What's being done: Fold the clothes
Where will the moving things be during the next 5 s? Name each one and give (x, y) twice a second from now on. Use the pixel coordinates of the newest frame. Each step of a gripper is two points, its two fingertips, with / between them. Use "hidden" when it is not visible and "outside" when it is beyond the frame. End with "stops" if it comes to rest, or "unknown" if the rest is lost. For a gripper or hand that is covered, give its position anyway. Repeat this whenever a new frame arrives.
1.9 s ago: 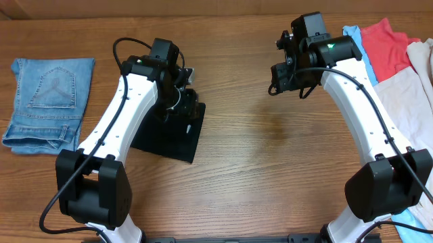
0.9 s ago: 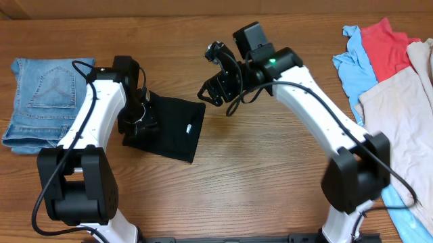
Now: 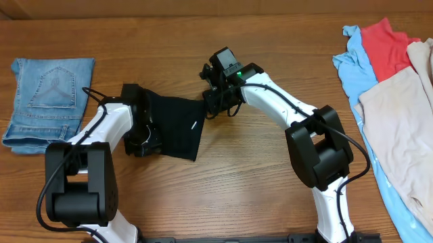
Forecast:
robot's left gripper: (151, 154)/(159, 151) (150, 154)/(156, 152) (145, 126)/(154, 123) (155, 138)/(162, 135) (157, 140)/(163, 137) (155, 141)/(163, 139) (132, 131)/(158, 123) (137, 164)/(153, 154) (145, 161)/(152, 155) (134, 143)/(141, 137) (129, 152)/(137, 145)
robot's right gripper: (207, 109)/(211, 107) (218, 102)/(230, 99) (186, 101)/(191, 97) (178, 120)/(183, 117) (182, 118)/(191, 115) (223, 95)/(235, 94) (228, 92)/(241, 88) (215, 82)/(226, 75) (202, 102)/(211, 96) (209, 129)/(219, 123) (227, 106)/(238, 101)

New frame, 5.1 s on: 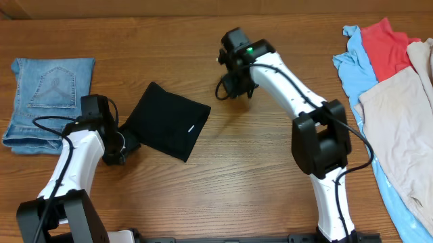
folded black garment: (166, 122) (166, 124) (166, 126) (167, 127) (171, 127) (175, 126) (124, 111) (76, 89) (64, 88) (54, 88) (54, 91)
robot's left gripper: (129, 153)/(138, 146) (131, 148)/(139, 141) (129, 134)/(136, 128) (117, 126)/(136, 112) (131, 142)/(154, 126) (156, 131)/(157, 131) (108, 106)/(108, 106) (68, 84)/(69, 84) (40, 90)/(40, 90) (26, 87)/(32, 84) (13, 75)/(43, 60)
robot's right gripper: (230, 92)/(240, 86) (209, 103)/(219, 94) (200, 131)/(208, 122) (204, 147)/(214, 139) (246, 105)/(259, 101) (247, 105)/(261, 101) (249, 108)/(263, 103) stops

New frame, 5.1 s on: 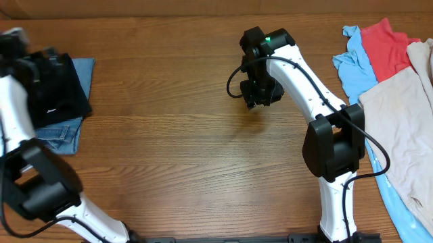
folded black garment: (54, 91) (50, 94) (47, 96) stops
robot's left gripper: (36, 73)/(65, 59) (75, 103)/(103, 91) (66, 122)/(92, 106) (86, 95)/(113, 83) (156, 72)/(187, 75) (139, 104)/(174, 105) (107, 142)/(149, 143) (100, 154)/(143, 154) stops
robot's right gripper: (250, 109)/(264, 105) (250, 110)/(265, 106) (250, 109)/(264, 105) (250, 102)/(264, 99) (270, 80)/(298, 81) (285, 72)/(317, 73) (294, 102)/(329, 99) (300, 132)/(335, 126) (296, 131)/(330, 126) (295, 119)/(331, 108) (296, 140)/(332, 128)

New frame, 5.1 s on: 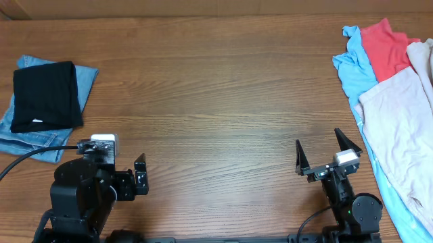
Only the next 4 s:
robot's left gripper: (100, 157)/(143, 156) (100, 157)/(143, 156) (100, 157)/(143, 156) (101, 163)/(143, 163) (114, 148)/(151, 148) (117, 142)/(153, 143) stops

